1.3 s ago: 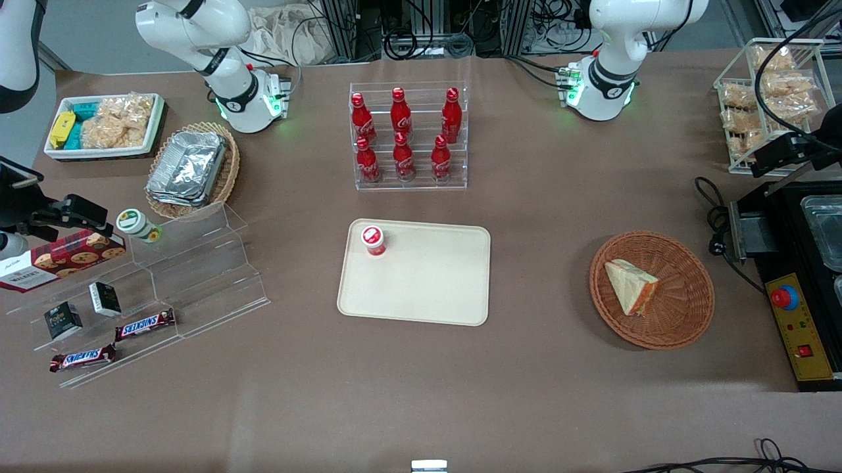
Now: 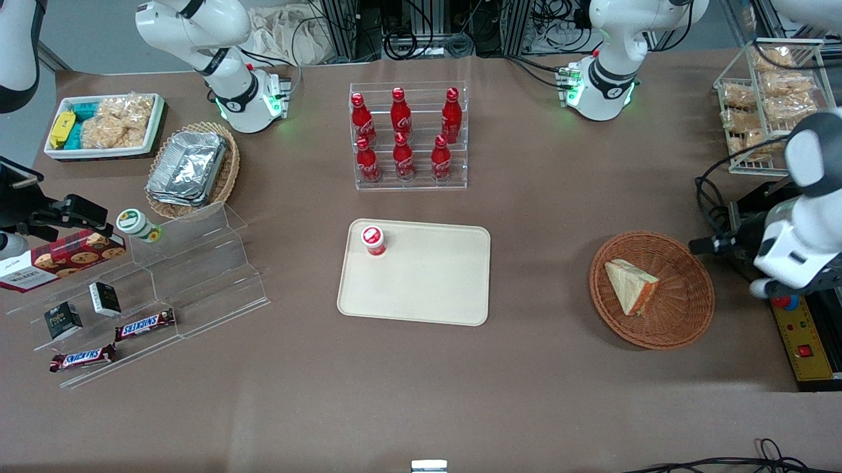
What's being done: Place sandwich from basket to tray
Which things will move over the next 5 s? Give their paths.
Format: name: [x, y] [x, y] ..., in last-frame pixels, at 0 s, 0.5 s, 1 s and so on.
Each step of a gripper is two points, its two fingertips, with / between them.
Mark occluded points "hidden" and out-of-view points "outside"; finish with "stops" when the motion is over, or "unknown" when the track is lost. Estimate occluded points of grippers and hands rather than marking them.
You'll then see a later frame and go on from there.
triangular sandwich: [630, 285] [630, 285] [630, 285] [636, 286] [659, 272] [627, 214] [540, 207] hidden hidden hidden [460, 272]
gripper: [693, 255]/[735, 247] [643, 294]/[679, 285] [626, 295]/[659, 286] [632, 296]/[644, 292] [672, 276]/[681, 274] [653, 209]/[662, 207] [528, 188]/[535, 185] [478, 257]/[484, 255] [460, 270]/[466, 268] [454, 278]/[468, 273] [478, 298]/[512, 272]

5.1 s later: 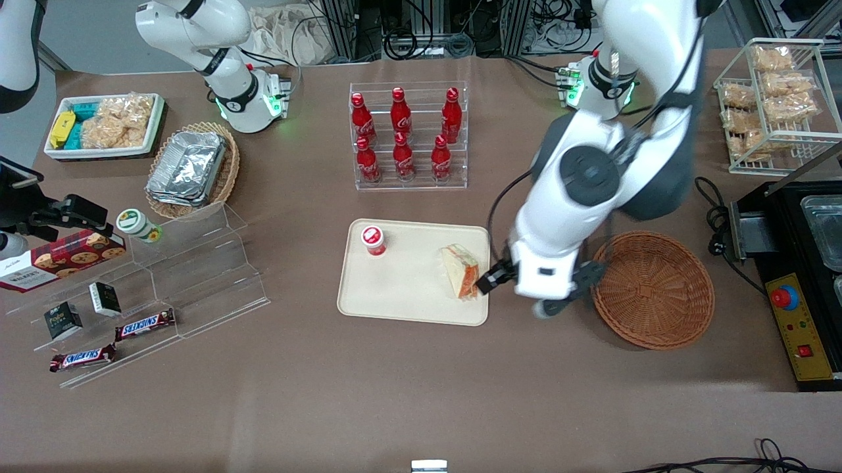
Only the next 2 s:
gripper: [491, 295]/[525, 268] [623, 281]/[657, 249] [729, 254]/[772, 238] [743, 209]/[794, 201] [730, 192]/[782, 185]

